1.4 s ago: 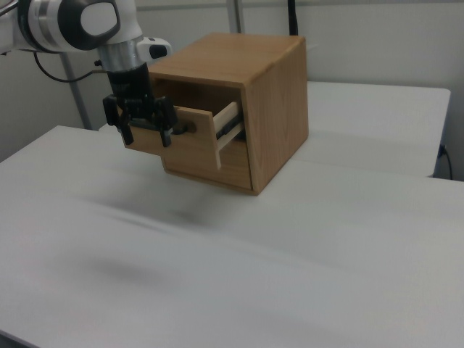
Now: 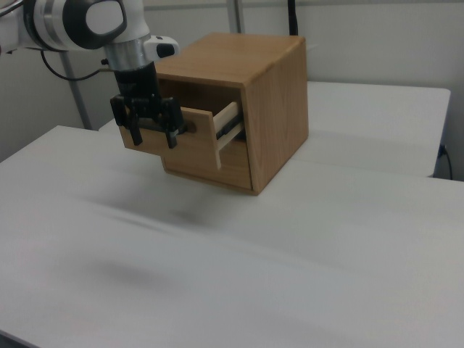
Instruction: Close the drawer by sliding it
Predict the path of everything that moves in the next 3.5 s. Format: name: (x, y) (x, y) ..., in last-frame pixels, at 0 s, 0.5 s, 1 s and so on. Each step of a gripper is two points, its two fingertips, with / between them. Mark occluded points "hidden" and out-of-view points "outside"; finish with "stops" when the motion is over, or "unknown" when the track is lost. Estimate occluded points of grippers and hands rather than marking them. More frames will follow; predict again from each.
wooden drawer with black handle: (181, 130) (181, 130) (181, 130) (182, 127) (187, 122) (192, 116) (196, 112) (196, 112)
gripper: (173, 146)/(141, 144) (151, 155)/(146, 155) (150, 157)/(150, 157) (153, 138)/(153, 138) (170, 129)/(170, 129) (185, 119)/(185, 119) (184, 119)/(183, 118) (156, 132)/(143, 129)

